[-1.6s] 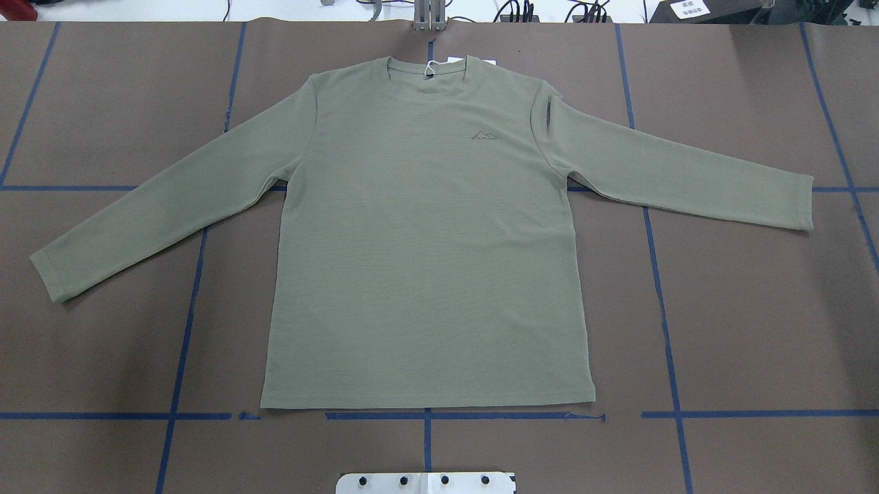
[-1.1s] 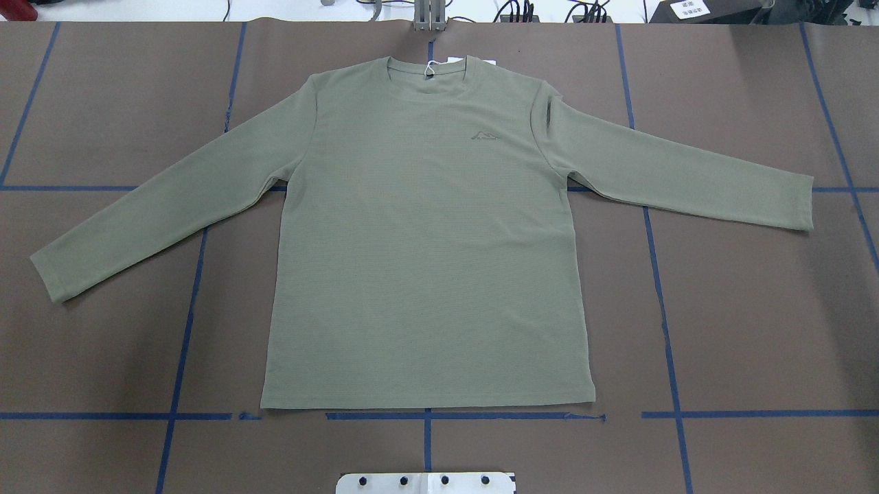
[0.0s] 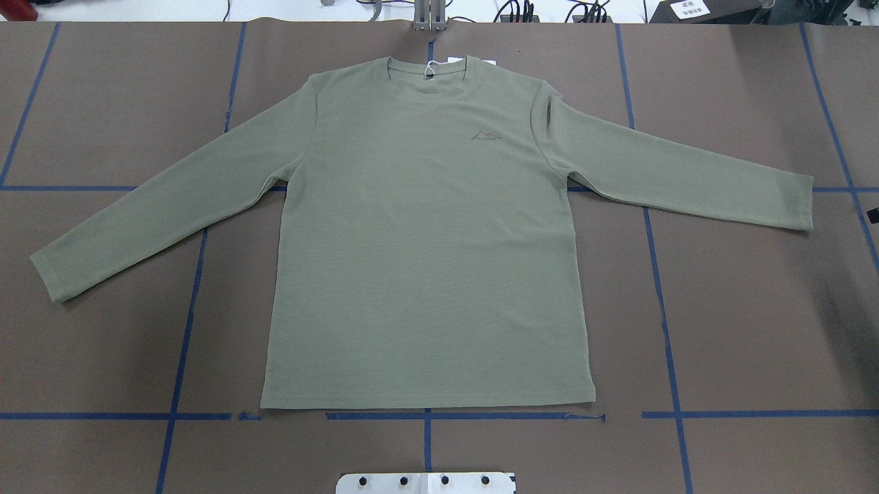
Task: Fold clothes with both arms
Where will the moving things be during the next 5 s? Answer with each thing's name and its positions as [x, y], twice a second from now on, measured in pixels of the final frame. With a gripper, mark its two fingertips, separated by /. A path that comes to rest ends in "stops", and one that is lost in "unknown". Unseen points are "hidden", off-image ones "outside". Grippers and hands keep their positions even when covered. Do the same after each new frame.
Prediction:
robot's right gripper: [874, 216]/outside [837, 215]/outside [804, 214]/[844, 204] [785, 220]/[824, 210] [786, 212]/[825, 202] [795, 196]/[834, 188] [790, 203]/[830, 193] [792, 206]/[828, 198] [799, 205]/[811, 202] [797, 197]/[797, 197] [746, 155]/[747, 155]

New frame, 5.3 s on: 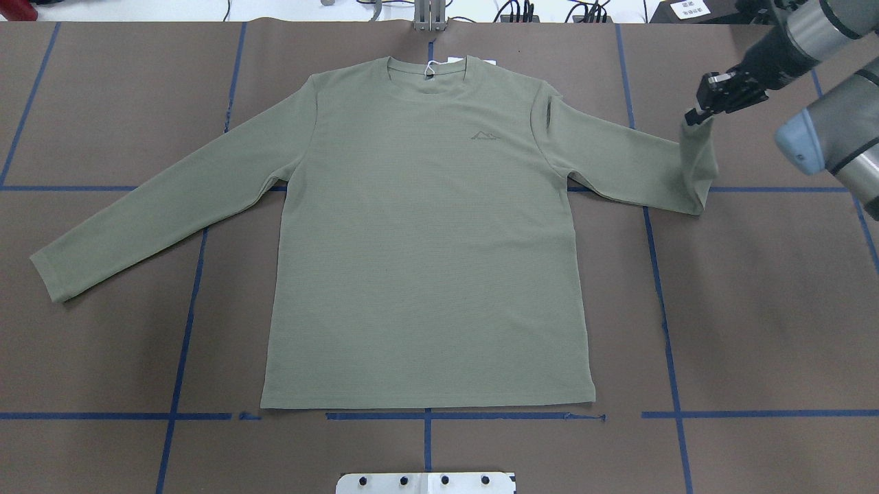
green long-sleeve shirt: [416, 229] [404, 230] [397, 233] stops
robot's left gripper: outside outside outside outside outside outside outside outside/[0, 207] [4, 258]/[53, 245] [21, 276]/[72, 263] [21, 280]/[70, 268]
robot's right gripper: [684, 120]/[685, 120] [522, 84]/[522, 84] [370, 81]/[371, 81] [307, 119]/[308, 119] [274, 159]/[293, 156] [271, 158]/[325, 150] [386, 116]/[445, 111] [565, 97]/[623, 82] [662, 106]/[719, 90] [674, 111]/[730, 96] [674, 111]/[730, 96]

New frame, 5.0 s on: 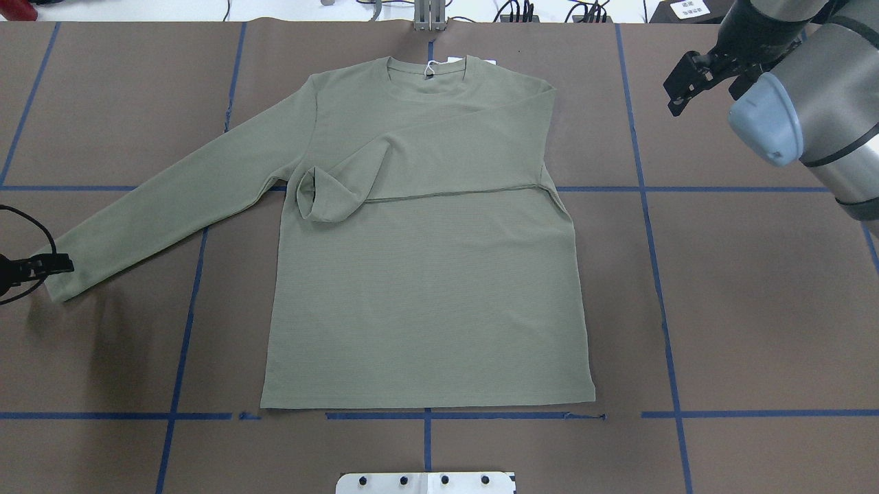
green long-sleeve shirt: [394, 236] [394, 236] [394, 236] [394, 236] [402, 235] [414, 235] [423, 236] stops
robot's left gripper: [21, 280]/[70, 268] [24, 281]/[68, 270] [44, 277]/[56, 273] [56, 271]/[58, 270] [114, 232]/[116, 231] [209, 157]/[211, 157] [333, 101]/[335, 100] [451, 118]/[453, 117] [507, 150]/[509, 149] [527, 176]/[539, 169] [483, 187]/[532, 164]
robot's right gripper: [674, 111]/[730, 96] [674, 111]/[730, 96] [671, 112]/[727, 98] [675, 111]/[730, 97] [707, 113]/[764, 101] [760, 124]/[817, 112] [806, 139]/[862, 126] [813, 142]/[869, 130] [814, 145]/[870, 133] [813, 145]/[869, 134] [808, 143]/[862, 130]

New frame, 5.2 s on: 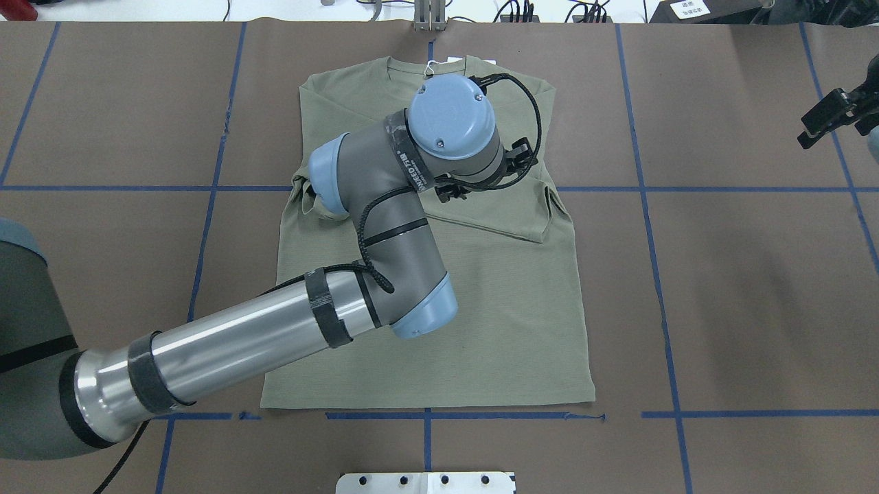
robot's left gripper: [462, 192]/[513, 172] [358, 209]/[413, 202] [258, 241]/[314, 244] [221, 258]/[277, 264] [221, 258]/[276, 265] [223, 253]/[279, 260] [225, 251]/[281, 258] [225, 251]/[281, 257] [225, 251]/[281, 258] [225, 251]/[281, 258] [220, 266]/[275, 267]
robot's right gripper: [804, 144]/[858, 131] [747, 180]/[801, 171] [670, 247]/[722, 245] [608, 317]/[661, 319] [575, 363]/[629, 366] [558, 382]/[613, 384] [559, 389]/[614, 391] [563, 390]/[615, 392] [572, 391]/[607, 392] [588, 392]/[591, 392] [581, 388]/[583, 388]

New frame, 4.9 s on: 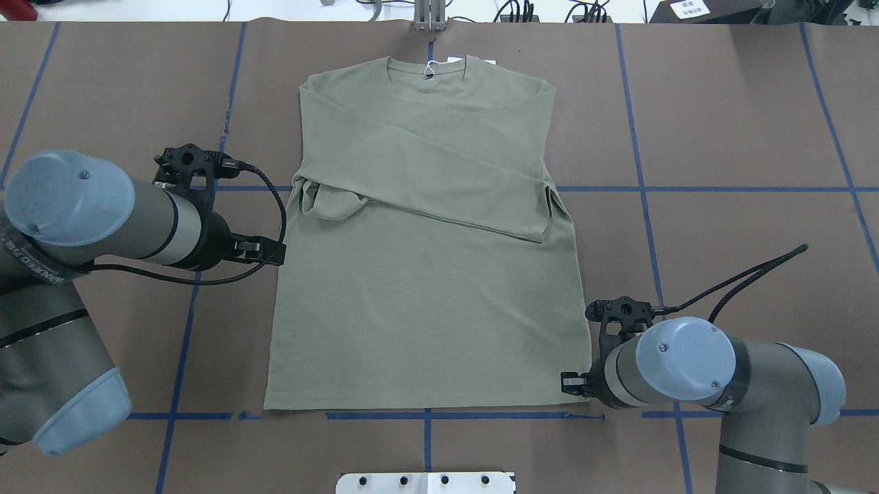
green long-sleeve shirt: [429, 240] [429, 240] [429, 240] [429, 240] [429, 240] [429, 240] [429, 239] [430, 239] [436, 250] [443, 260] [447, 254]
robot's left gripper: [221, 259]/[276, 262] [235, 329]/[288, 323] [245, 381]/[298, 373] [253, 404]/[299, 398] [257, 400]/[289, 395] [262, 397]/[283, 394] [278, 395]/[280, 395] [269, 395]/[270, 395] [252, 434]/[254, 434] [266, 449]/[268, 449] [269, 332]/[271, 332]
robot's right gripper: [583, 389]/[585, 389] [576, 378]/[578, 378] [575, 370]/[578, 370] [577, 368]/[579, 368] [580, 365]/[582, 365] [581, 363]/[584, 363] [583, 360]/[585, 360] [608, 362]/[610, 362] [650, 423]/[653, 424] [652, 408]/[654, 409] [625, 292]/[627, 293]

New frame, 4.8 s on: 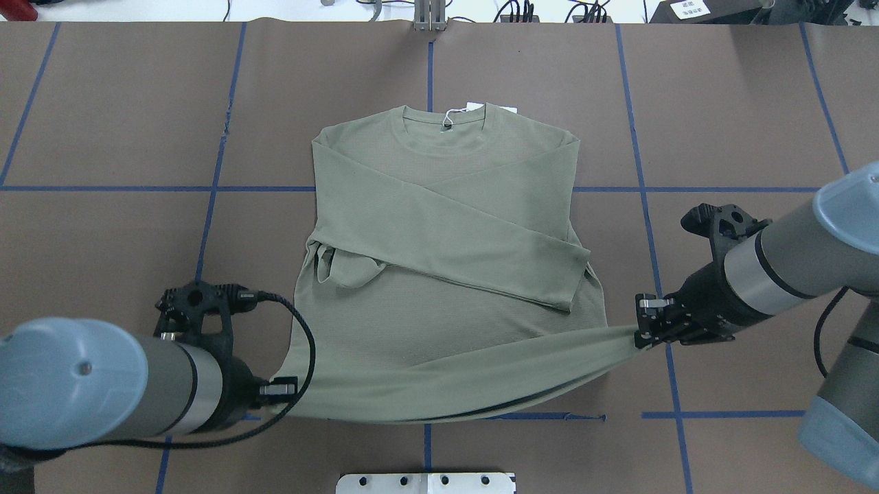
green long-sleeve shirt: [446, 266] [448, 240] [449, 219] [448, 208] [447, 204] stops
robot's left gripper: [272, 393]/[274, 393] [274, 278]/[275, 278] [286, 206]/[288, 205] [304, 165]/[305, 165] [295, 153]/[297, 153] [294, 146]/[295, 145] [299, 136]/[301, 136] [306, 132]/[310, 131] [285, 127]/[331, 115] [281, 123]/[332, 109] [278, 125]/[330, 111]
robot's right gripper: [637, 341]/[639, 342] [614, 237]/[616, 238] [599, 166]/[601, 167] [585, 134]/[587, 134] [583, 127]/[585, 128] [585, 117]/[586, 118] [583, 113]/[585, 114] [577, 112]/[590, 116] [555, 128]/[599, 141] [564, 204]/[612, 215] [563, 236]/[608, 244]

